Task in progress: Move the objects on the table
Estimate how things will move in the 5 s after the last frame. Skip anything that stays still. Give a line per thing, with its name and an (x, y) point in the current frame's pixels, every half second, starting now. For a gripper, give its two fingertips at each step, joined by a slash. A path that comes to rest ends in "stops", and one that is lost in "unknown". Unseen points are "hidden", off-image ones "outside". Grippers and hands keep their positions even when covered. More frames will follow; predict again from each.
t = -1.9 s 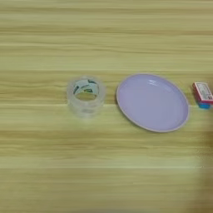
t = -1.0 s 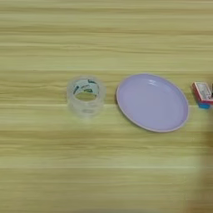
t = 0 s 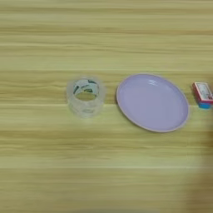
pink cup: hidden hidden hidden hidden hidden (177, 67) (171, 72) (161, 82) (158, 84) stops
black robot gripper: outside outside outside outside outside (158, 65)/(188, 61) (153, 70)/(182, 66) (144, 80)/(172, 74) (141, 83)/(169, 78) (140, 87)/(170, 81) (138, 91)/(170, 85)

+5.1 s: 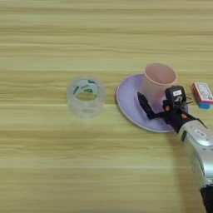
pink cup: (159, 84) (159, 85) (162, 86) (162, 86) (162, 86) (162, 82) (162, 76) (160, 74) stops
purple plate: (153, 103) (154, 104) (156, 106) (156, 107) (156, 107) (155, 103) (154, 96) (153, 93) stops
black robot gripper: (138, 92)/(170, 86) (140, 101)/(171, 91) (149, 99)/(178, 89) (152, 104)/(180, 94) (154, 110)/(182, 99) (151, 111)/(178, 99) (149, 105)/(175, 93) (147, 101)/(173, 90) (147, 93)/(174, 82) (159, 95)/(188, 85) (177, 92)/(206, 83)

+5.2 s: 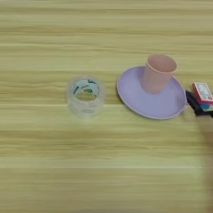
black robot gripper: (186, 90)/(211, 82) (190, 93)/(211, 85) (192, 94)/(211, 86) (191, 92)/(211, 84) (190, 92)/(211, 85) (194, 92)/(211, 87) (196, 92)/(211, 87) outside outside outside (209, 93)/(211, 87)

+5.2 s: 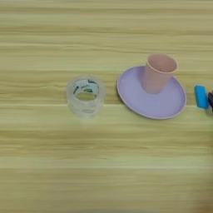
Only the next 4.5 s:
black robot gripper: (209, 93)/(211, 87) (201, 87)/(211, 81) (193, 83)/(211, 77) (188, 82)/(211, 77) (182, 81)/(210, 77) (179, 79)/(209, 76) (185, 68)/(211, 70) (190, 61)/(211, 66) (191, 63)/(211, 68) (192, 65)/(211, 70)

